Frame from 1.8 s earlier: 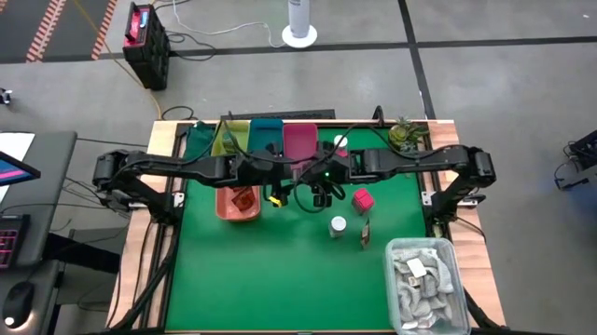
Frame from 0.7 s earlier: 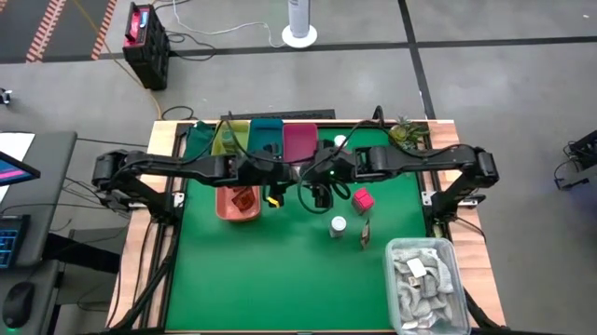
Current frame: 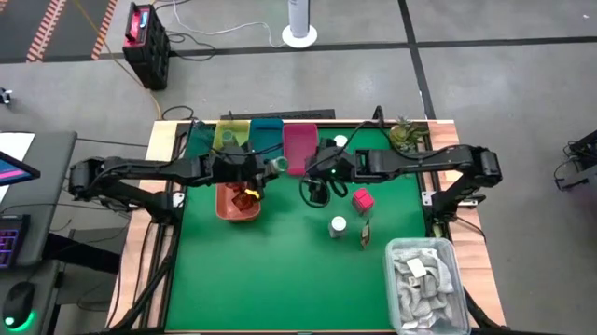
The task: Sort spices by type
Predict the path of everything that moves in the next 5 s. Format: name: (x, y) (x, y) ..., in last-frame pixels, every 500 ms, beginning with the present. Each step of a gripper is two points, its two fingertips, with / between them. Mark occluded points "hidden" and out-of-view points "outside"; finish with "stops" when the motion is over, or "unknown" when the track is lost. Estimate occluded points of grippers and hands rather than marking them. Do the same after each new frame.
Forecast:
green spice jar: (274, 167) (278, 175) (275, 176) (267, 169) (258, 162) (247, 150) (236, 143) (227, 145) (222, 147) (220, 151) (221, 153)
robot's left gripper: (276, 163)/(278, 176) (281, 171)/(282, 184) (283, 171)/(284, 184) (284, 169)/(285, 182) (267, 156)/(269, 169) (254, 143)/(259, 154) (238, 137)/(245, 145) (225, 143)/(234, 150) (222, 143)/(231, 150) (220, 146)/(229, 152) (220, 148)/(230, 155)
robot's right gripper: (299, 180)/(304, 159) (291, 171)/(298, 152) (284, 171)/(291, 150) (283, 172)/(290, 151) (302, 161)/(311, 141) (311, 166)/(320, 147) (312, 168)/(320, 150) (311, 171)/(319, 152) stops

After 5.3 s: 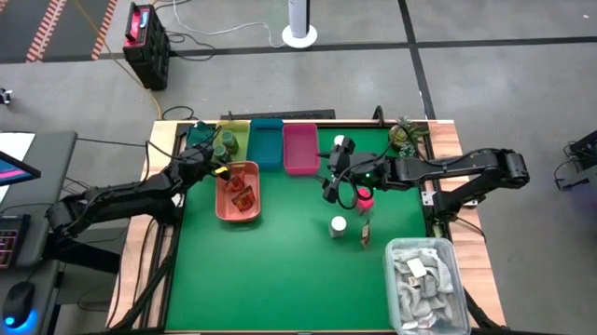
white-capped spice jar: (340, 146) (340, 146) (340, 146) (339, 145) (337, 141) (334, 137) (329, 135) (313, 137) (301, 139) stops
robot's left gripper: (219, 148)/(230, 155) (222, 136)/(233, 144) (246, 146)/(252, 158) (253, 144)/(258, 157) (253, 143)/(258, 156) (253, 143)/(258, 157) (246, 145)/(251, 160) (242, 141)/(248, 156) stops
robot's right gripper: (309, 174)/(317, 155) (311, 176)/(318, 156) (321, 168)/(330, 150) (331, 145)/(343, 132) (330, 148)/(341, 136) (331, 147)/(338, 139) (317, 133)/(324, 124) (301, 137)/(307, 127) (293, 137)/(299, 128) (290, 140)/(298, 129) (288, 135)/(296, 123)

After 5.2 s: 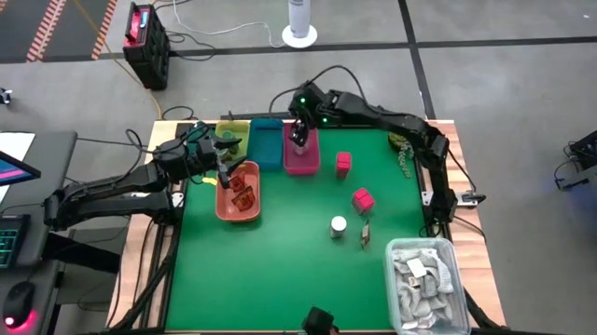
white-capped spice jar: (338, 227) (338, 227) (338, 227) (338, 227) hidden hidden hidden hidden (302, 157) stops
robot's right gripper: (290, 132)/(298, 120) (303, 189)/(305, 172) (326, 229)/(326, 211) (333, 230)/(334, 213) (338, 233)/(338, 216) (343, 232)/(343, 220) (326, 207)/(326, 194) (315, 174)/(316, 161) (309, 157)/(310, 145) stops

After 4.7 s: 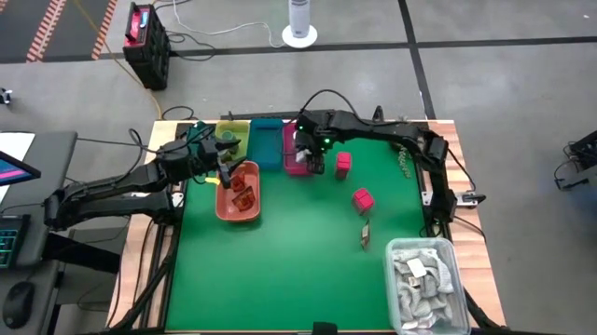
red spice tin: (342, 165) (342, 165) (342, 165) (342, 165) (342, 165) hidden hidden hidden (334, 165) (336, 171) (338, 178)
robot's right gripper: (308, 160)/(310, 149) (308, 162)/(311, 150) (314, 163)/(316, 150) (333, 164)/(337, 151) (357, 165)/(361, 151) (346, 166)/(348, 151) (334, 174)/(334, 159) (326, 176)/(326, 162) (328, 150)/(332, 136) (330, 151)/(334, 137) (342, 163)/(346, 150)

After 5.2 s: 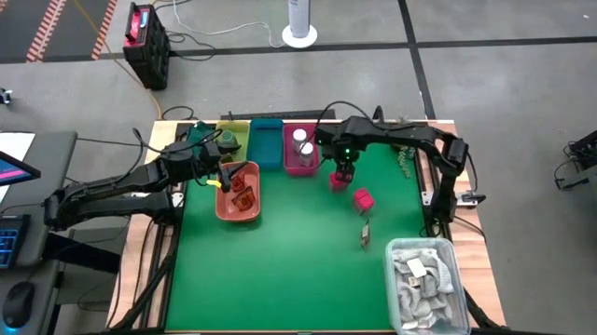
red spice tin: (339, 181) (339, 184) (339, 184) (335, 182) (332, 180) (298, 174) (279, 154) (261, 137) (263, 144) (266, 150) (268, 151)
robot's left gripper: (242, 148)/(248, 162) (242, 148)/(248, 162) (242, 148)/(248, 162) (242, 148)/(248, 162) (242, 148)/(248, 162) (242, 145)/(248, 159) (236, 137)/(243, 151) (228, 140)/(235, 154) (220, 146)/(228, 159) stops
robot's right gripper: (345, 171)/(348, 157) (339, 185)/(337, 170) (340, 191)/(337, 169) (345, 190)/(343, 174) (336, 187)/(335, 174) (304, 182)/(304, 168) (287, 160)/(290, 146) (266, 141)/(268, 127) (267, 146)/(268, 134) (271, 154)/(272, 143) (272, 157)/(274, 143)

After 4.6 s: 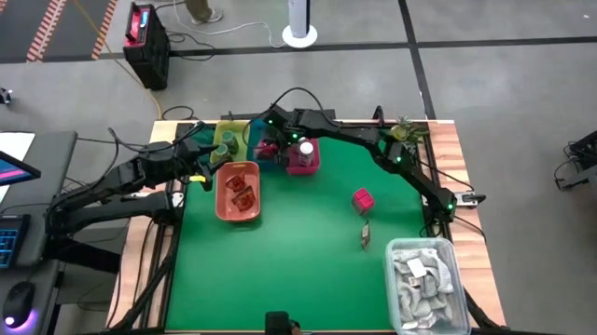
robot's right gripper: (271, 154)/(273, 142) (273, 157)/(274, 143) (270, 154)/(271, 139) (282, 155)/(284, 139) (309, 186)/(310, 170) (314, 188)/(315, 170) (336, 198)/(339, 180) (363, 197)/(374, 184) (357, 202)/(369, 188) (358, 208)/(371, 192) (360, 206)/(369, 194)

